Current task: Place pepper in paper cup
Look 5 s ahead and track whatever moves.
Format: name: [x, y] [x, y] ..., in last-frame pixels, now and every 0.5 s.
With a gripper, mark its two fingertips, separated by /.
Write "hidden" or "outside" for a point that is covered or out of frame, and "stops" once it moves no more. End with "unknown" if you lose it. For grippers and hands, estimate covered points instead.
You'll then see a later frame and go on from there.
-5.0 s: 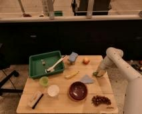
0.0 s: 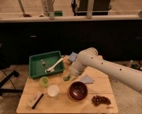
green pepper: [67, 79] [65, 79] [63, 80] [62, 81] [60, 82] [58, 83] [56, 84] [54, 85] [53, 86] [51, 87] [49, 88]
robot's right gripper: [69, 78]/[68, 77] [64, 80]/[63, 79] [61, 82]/[60, 81] [57, 84]/[57, 83] [55, 85]/[55, 84] [54, 86]/[54, 85] [54, 86]/[53, 85] [53, 87]/[52, 86] [52, 88]/[51, 87] [51, 88]/[51, 87] [51, 87]/[51, 86]

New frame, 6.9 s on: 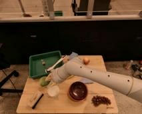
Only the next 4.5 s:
green pepper: [45, 83] [46, 85] [45, 86] [44, 88] [42, 89] [44, 89] [47, 89] [49, 88] [50, 88] [51, 88]
robot's right gripper: [46, 83]/[46, 82] [47, 84]/[47, 83] [47, 85]/[47, 84] [43, 87]/[43, 85] [44, 89]/[43, 88] [45, 89]/[45, 88] [49, 89]/[49, 88] [49, 90]/[49, 86] [50, 94]/[50, 81] [51, 96]/[50, 80]

